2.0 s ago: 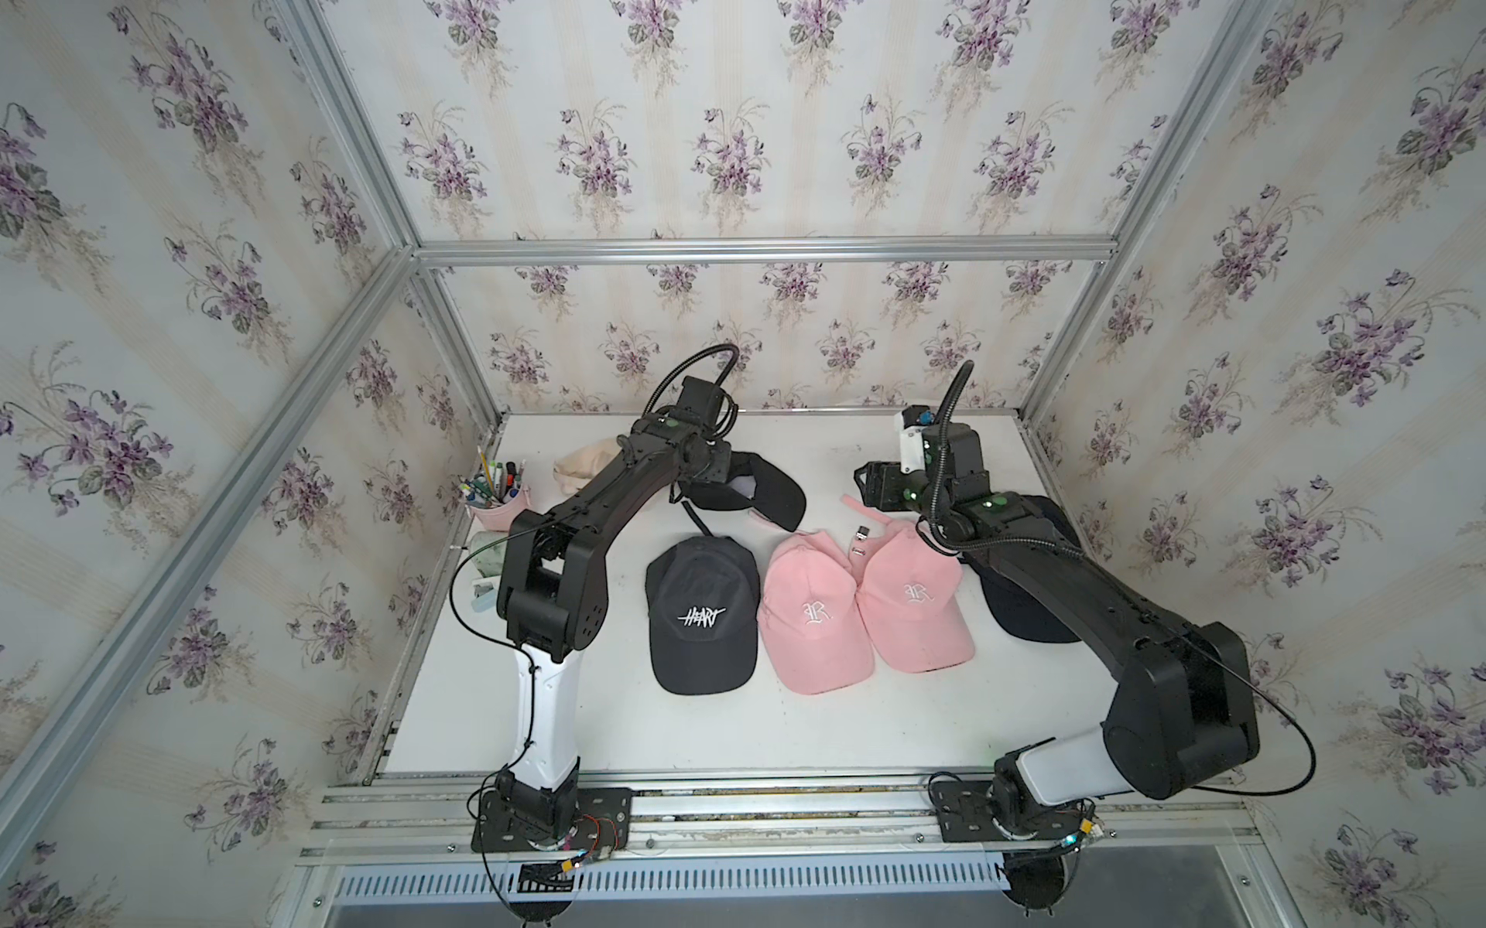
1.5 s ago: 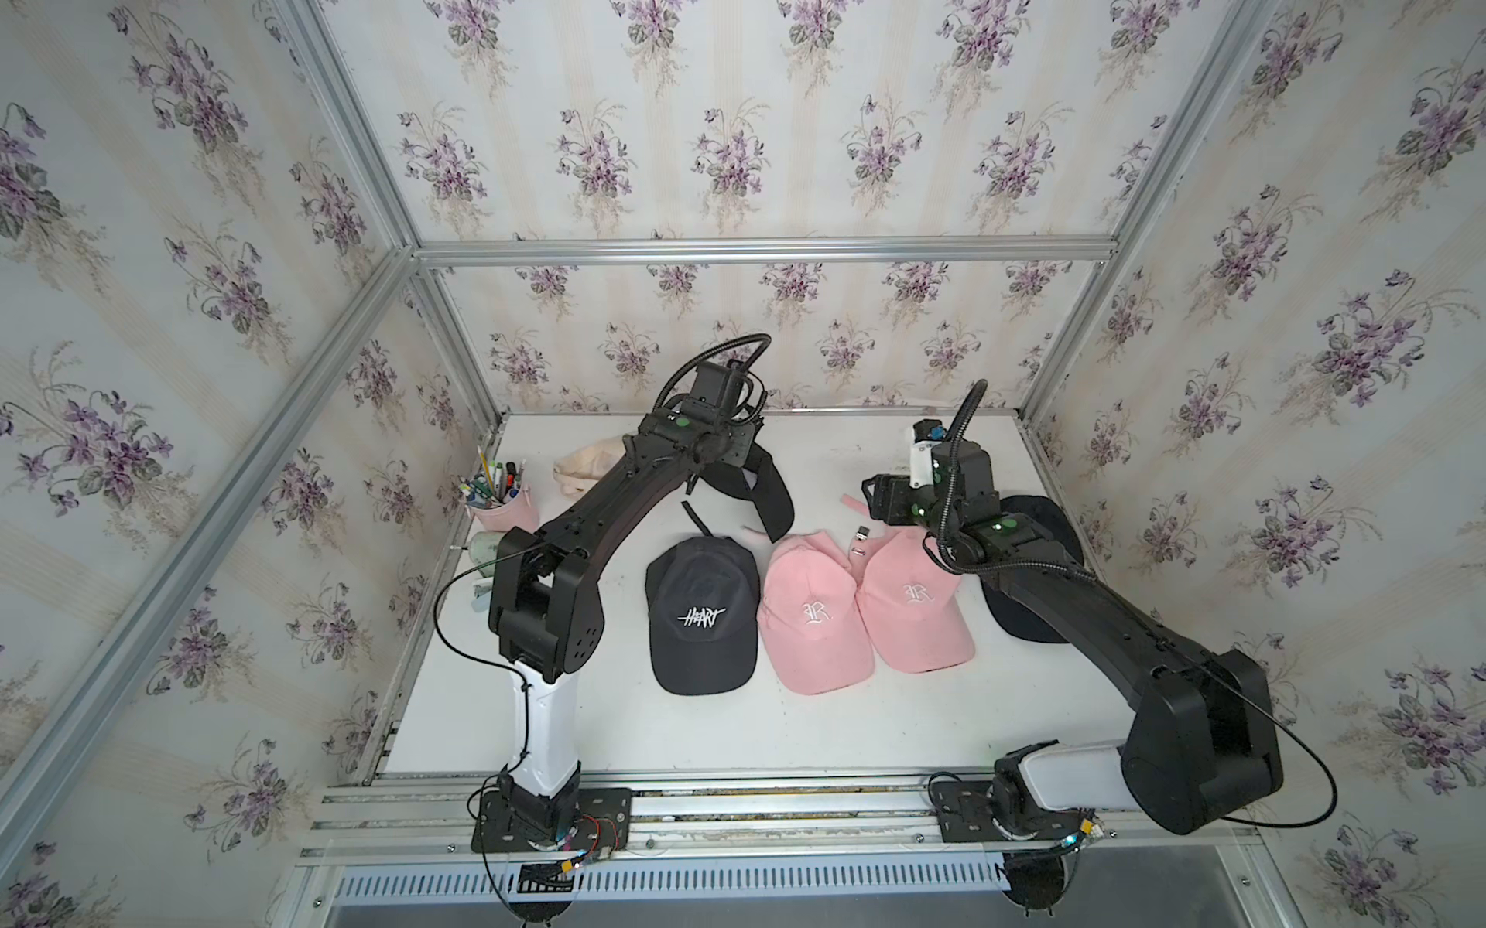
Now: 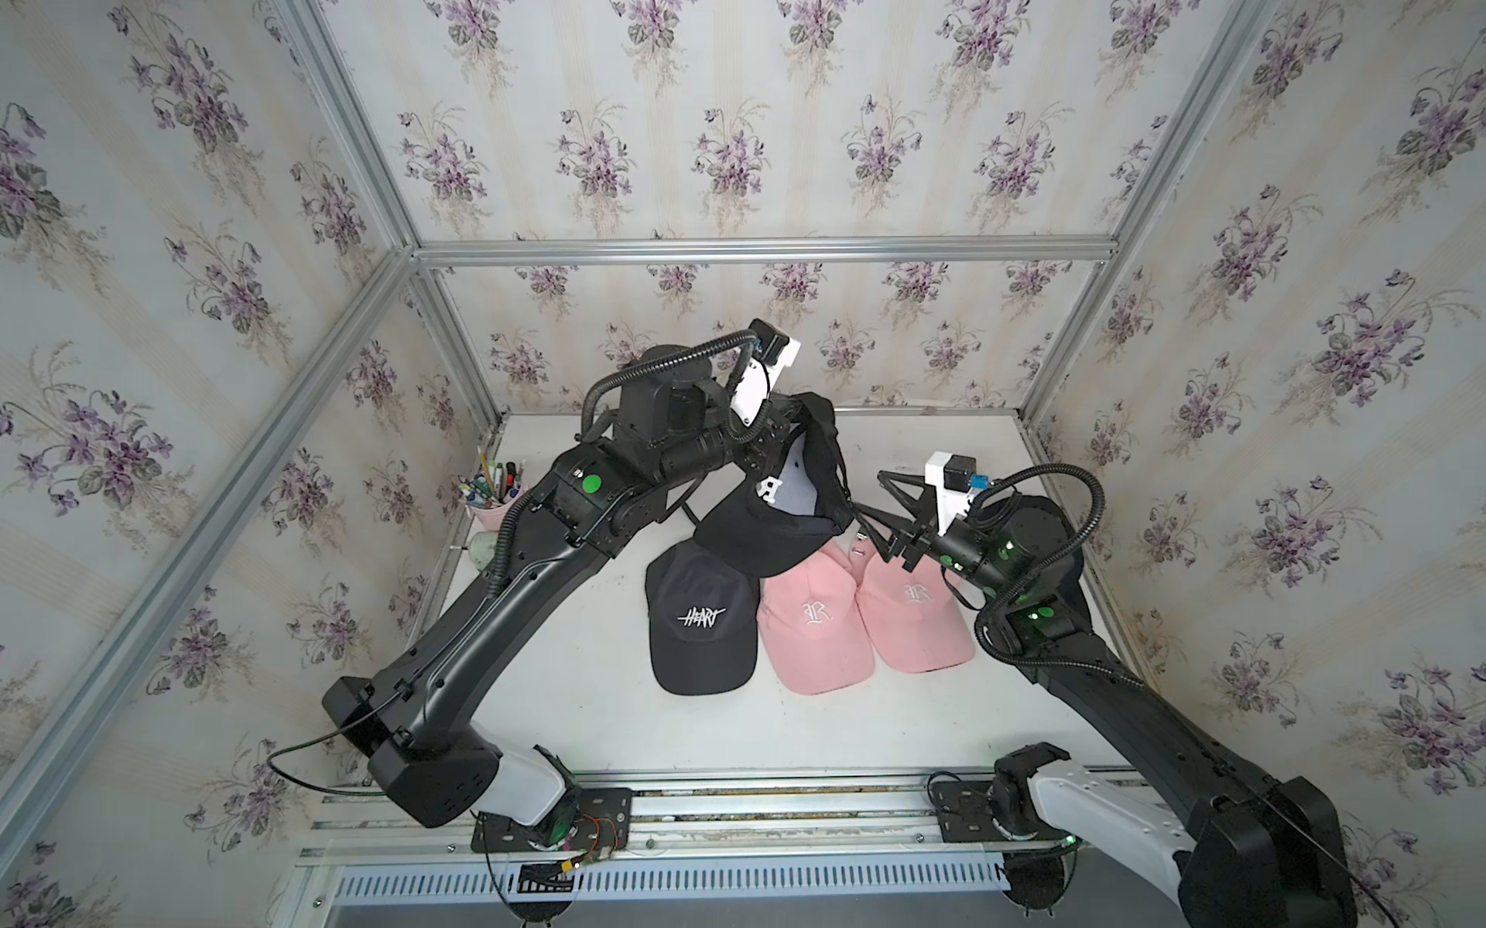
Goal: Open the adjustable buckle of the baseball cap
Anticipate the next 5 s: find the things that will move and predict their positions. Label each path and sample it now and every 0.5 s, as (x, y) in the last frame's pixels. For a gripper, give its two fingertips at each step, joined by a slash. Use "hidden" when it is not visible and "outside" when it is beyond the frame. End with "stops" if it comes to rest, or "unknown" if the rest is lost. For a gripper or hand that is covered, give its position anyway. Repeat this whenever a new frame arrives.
black cap with white R: (776, 492) (791, 490) (801, 493) (803, 494) (815, 486) (836, 471) (849, 470) (857, 477) (851, 484) stops
robot's left gripper: (797, 404)/(799, 405) (806, 402)/(808, 403) (811, 409)/(814, 410) (811, 406)/(813, 407) (808, 419)/(810, 421) (791, 444)/(810, 456) (800, 456)/(838, 487) (829, 414)/(871, 449) (858, 405)/(902, 436) (857, 417)/(891, 438) (869, 426)/(881, 434)
robot's right gripper: (853, 506)/(878, 476) (860, 527)/(886, 495) (858, 506)/(881, 480) (856, 505)/(866, 491) (877, 485)/(878, 484) (888, 448)/(889, 448) (885, 439)/(886, 438) (882, 445)/(884, 445) stops

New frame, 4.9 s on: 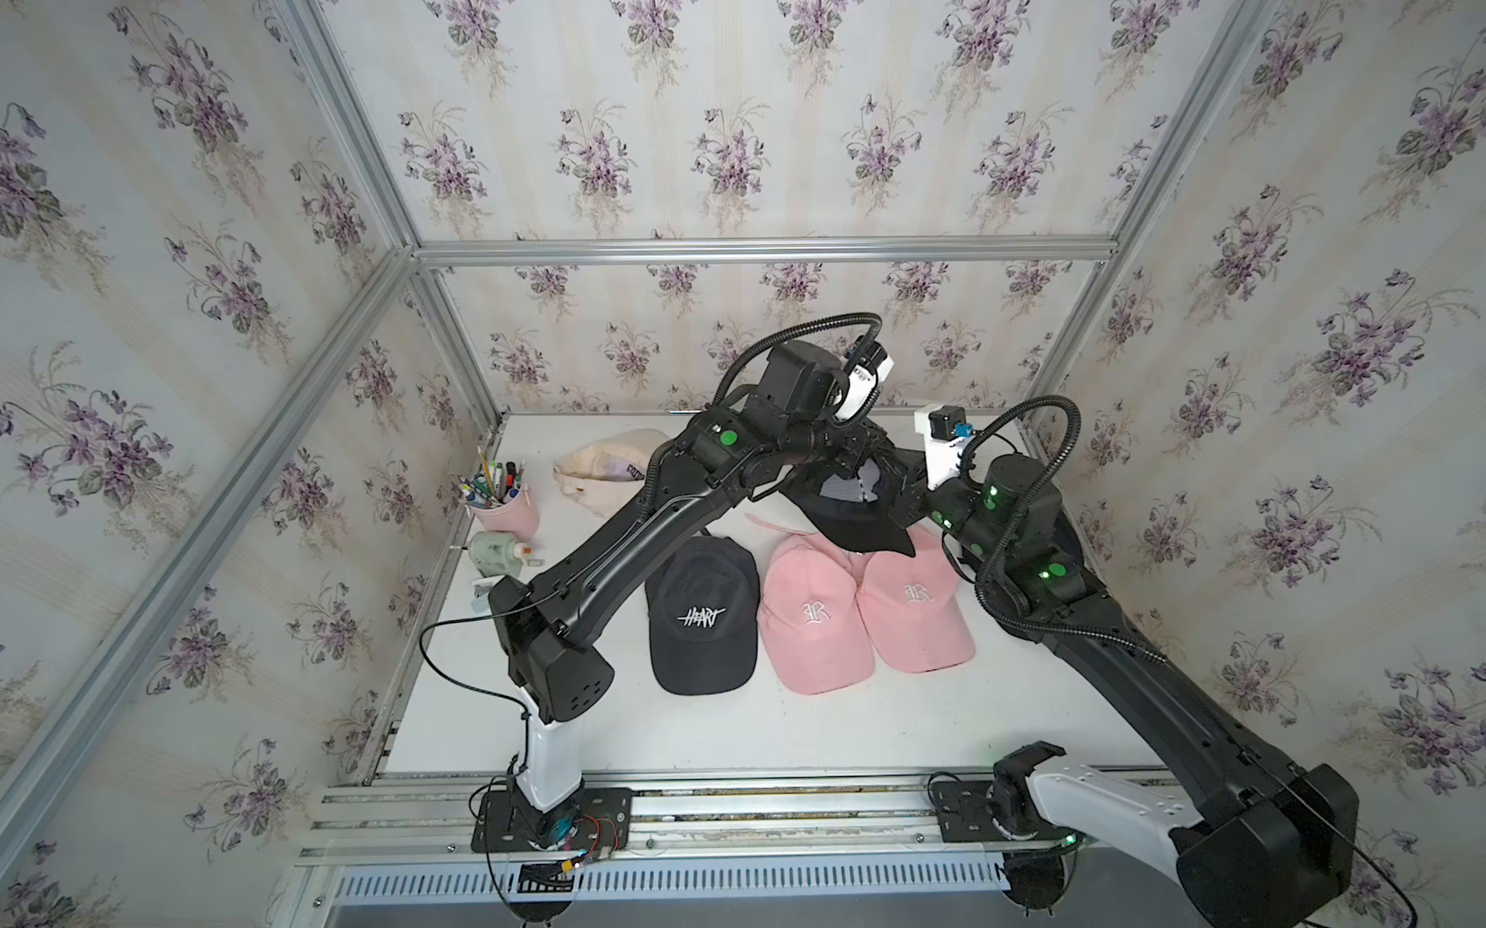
black cap with white R: (850, 487) (852, 485) (852, 485) (852, 485) (849, 485) (853, 486) (855, 490) (853, 504) (843, 525) (833, 532) (841, 540)
robot's left gripper: (867, 425)/(883, 435) (872, 426)/(874, 428) (856, 424)/(858, 425) (850, 422)/(862, 430) (822, 416)/(852, 450) (827, 455)/(855, 494) (839, 456)/(857, 481) (843, 471)/(846, 475) (840, 479)/(841, 480) stops
robot's right gripper: (877, 451)/(878, 450) (878, 450)/(880, 449) (884, 450)/(885, 449) (881, 450)/(883, 449) (874, 447)/(875, 446) (871, 447)/(873, 446) (875, 453)/(876, 452) (875, 456)/(876, 455) (863, 479)/(874, 468) (855, 483)/(862, 475) (859, 482)/(860, 480)

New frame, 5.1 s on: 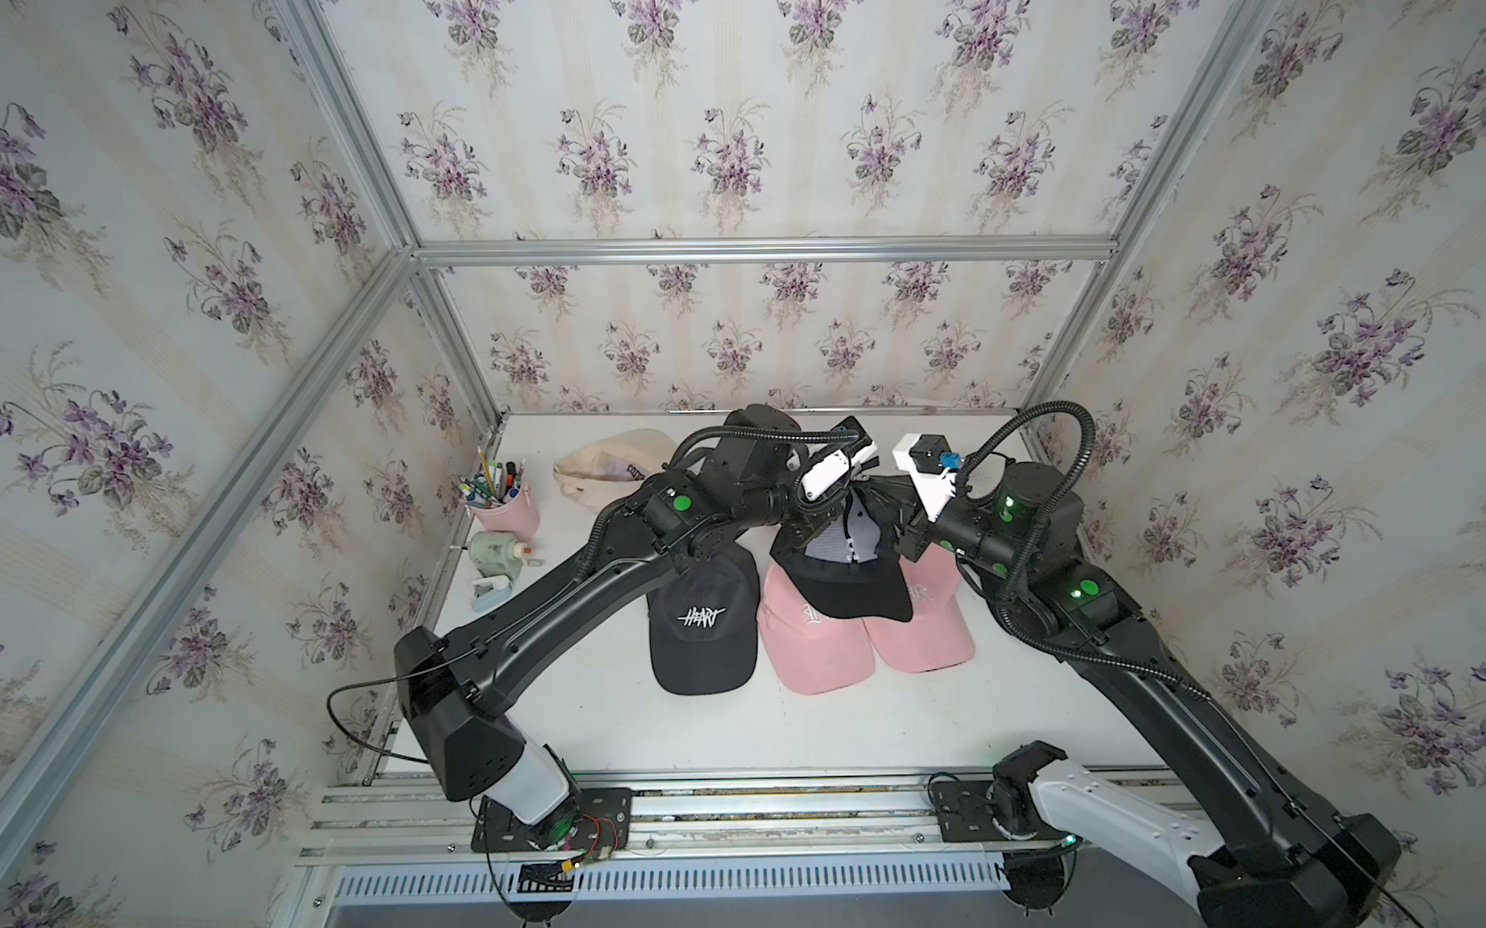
black cap with white R: (843, 543) (849, 541) (855, 531) (854, 531) (862, 520) (871, 507) (873, 499) (871, 483) (879, 473) (890, 467) (908, 461)
robot's left gripper: (843, 489)/(844, 490) (848, 484)/(849, 486) (838, 478)/(846, 488) (841, 478)/(843, 480) (839, 484)/(840, 485) (823, 469)/(844, 489) (801, 460)/(851, 498) (842, 489)/(893, 527) (873, 497)/(924, 523) (893, 494)/(924, 508) (903, 501)/(907, 504)
robot's right gripper: (862, 481)/(863, 480) (873, 474)/(874, 473) (874, 469)/(875, 468) (873, 468)/(874, 467) (886, 453)/(888, 452) (895, 446)/(897, 445) (901, 429)/(902, 428) (908, 402)/(910, 402) (925, 402)/(927, 402) stops

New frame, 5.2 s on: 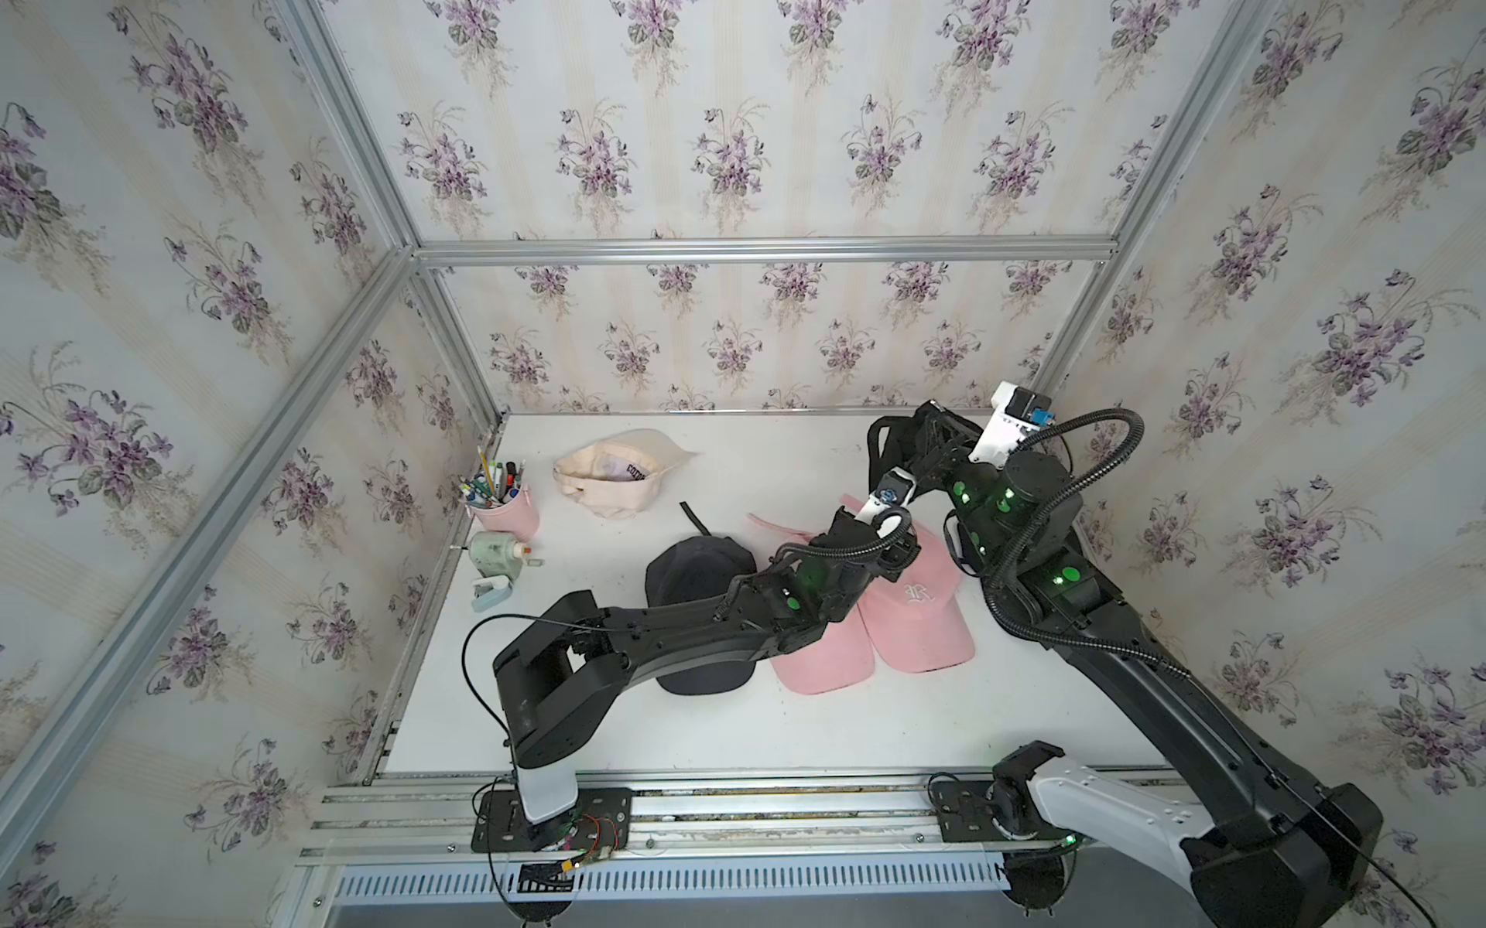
black cap with white R: (917, 459) (919, 461) (871, 475) (815, 490) (694, 494) (639, 524) (626, 554) (625, 564) (611, 575) (601, 580) (591, 587)
robot's left gripper: (901, 502)/(904, 504) (887, 508)/(890, 511) (848, 502)/(851, 504) (787, 514)/(790, 516) (669, 509)/(672, 509) (610, 527)/(612, 526) (597, 548)/(599, 547) (599, 564)/(601, 563) (576, 581)/(586, 577) (546, 594)/(571, 585) (538, 589)/(571, 579)
robot's right gripper: (931, 415)/(932, 415) (931, 423)/(944, 426) (883, 440)/(913, 434) (851, 448)/(886, 426) (831, 450)/(861, 425) (820, 455)/(849, 431) (814, 460)/(843, 437) (809, 476)/(837, 450) (809, 482)/(836, 455) stops

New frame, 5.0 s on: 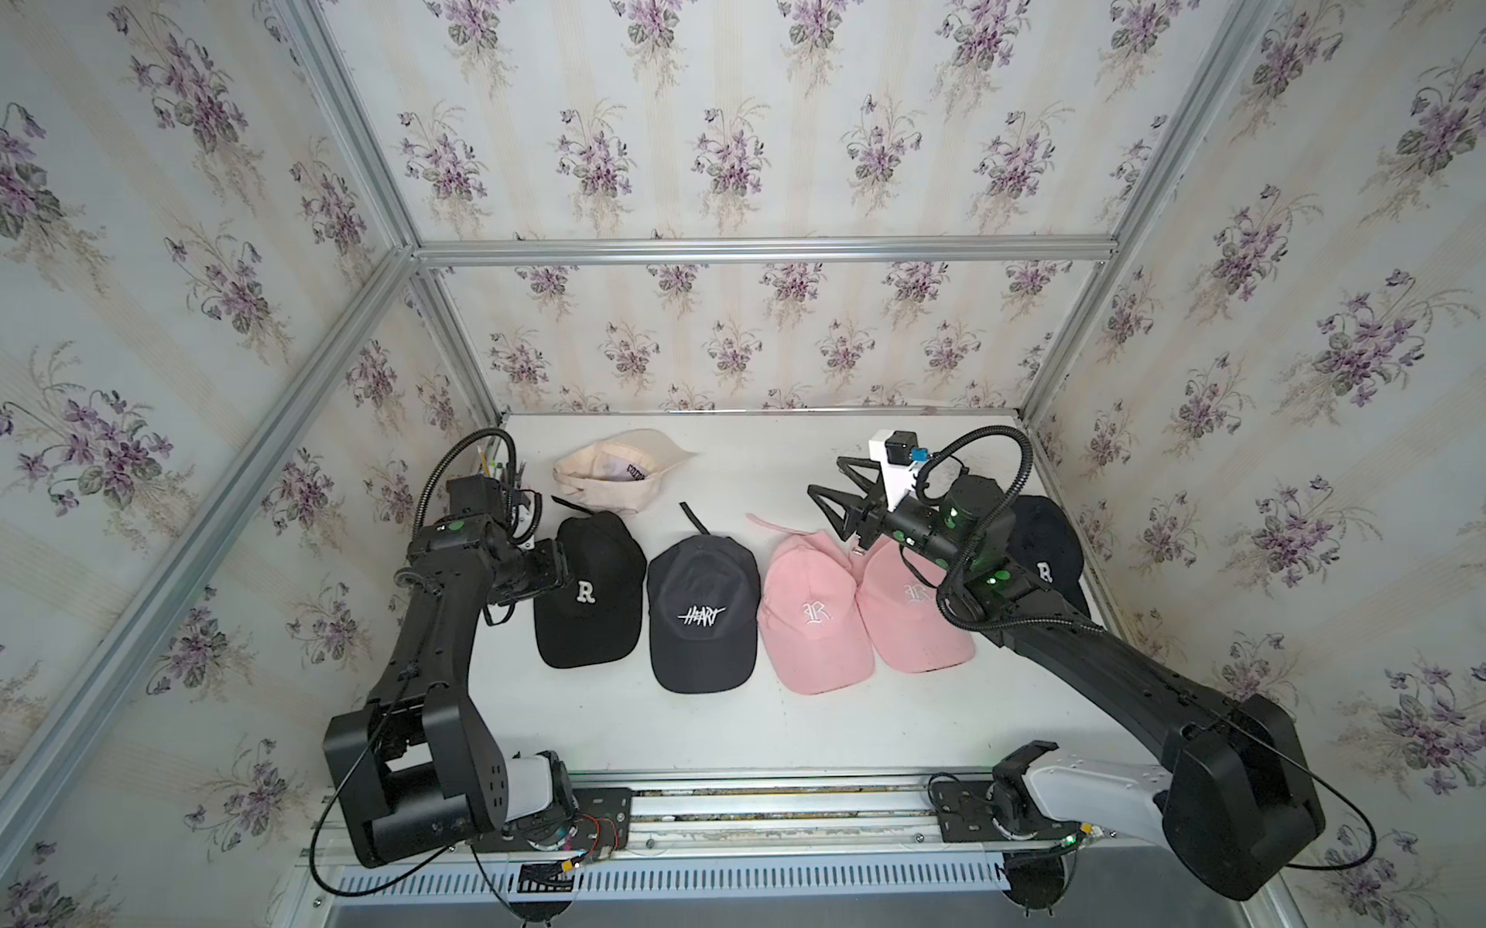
beige cap: (618, 471) (618, 471) (618, 472) (619, 473) (620, 475) (629, 466) (642, 451) (666, 412) (688, 405) (695, 426) (711, 452)
robot's left gripper: (539, 586)/(573, 576) (572, 524)/(613, 528) (629, 458)/(668, 476) (646, 449)/(681, 473) (654, 468)/(677, 483) (667, 469)/(668, 469) (671, 426)/(673, 427) (676, 384)/(678, 384) (672, 379)/(674, 378) (661, 403)/(663, 400) (671, 427)/(672, 425)
robot's right gripper: (811, 488)/(837, 462) (811, 476)/(839, 453) (837, 483)/(872, 467) (839, 501)/(875, 488) (832, 503)/(867, 491) (832, 508)/(867, 496) (834, 514)/(869, 501) (835, 517)/(869, 505) (799, 546)/(828, 522) (751, 556)/(777, 522) (741, 530)/(768, 498)

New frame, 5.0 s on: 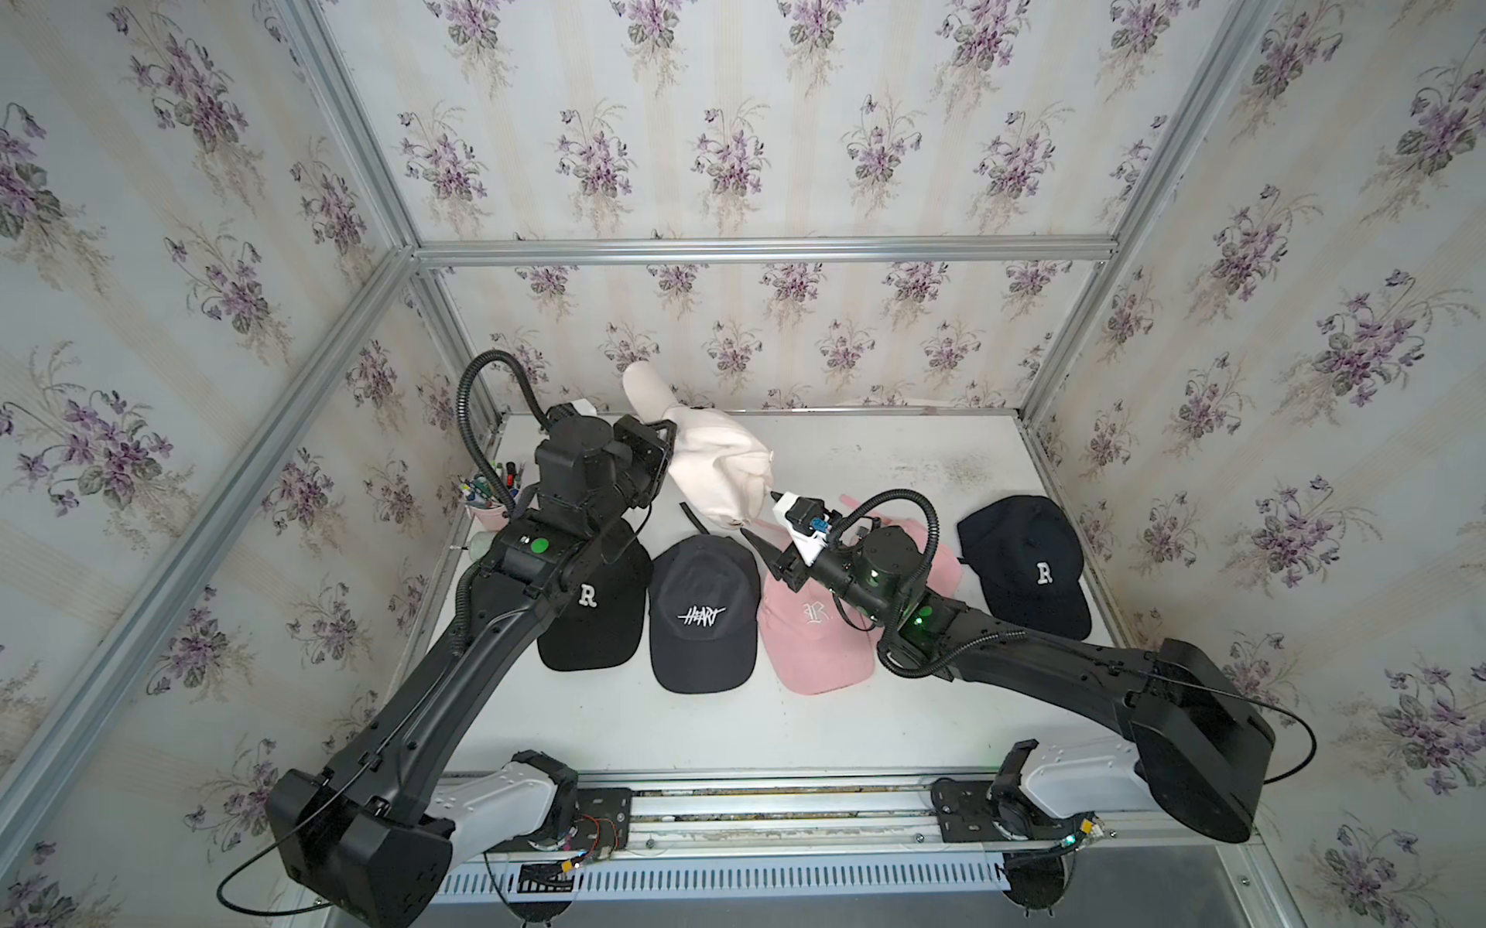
beige cap: (710, 452) (717, 452) (736, 449) (757, 452) (792, 485) (791, 500) (779, 509) (773, 522) (773, 530) (782, 529) (785, 520)
robot's left gripper: (671, 427)/(671, 424) (677, 431)/(678, 428) (690, 441)/(691, 433) (695, 453)/(709, 413) (687, 439)/(731, 421) (746, 460)/(791, 505) (756, 445)/(787, 487) (771, 450)/(779, 461) (777, 448)/(779, 450) (781, 443)/(783, 445) (788, 415)/(790, 416)
robot's right gripper: (743, 529)/(770, 497) (747, 509)/(757, 499) (770, 479)/(772, 478) (784, 425)/(786, 424) (782, 424)/(783, 423) (781, 434)/(782, 433) (781, 446)/(782, 444) (783, 447)/(784, 446) (789, 445)/(792, 442) (802, 441)/(812, 430) (847, 451)/(870, 430)

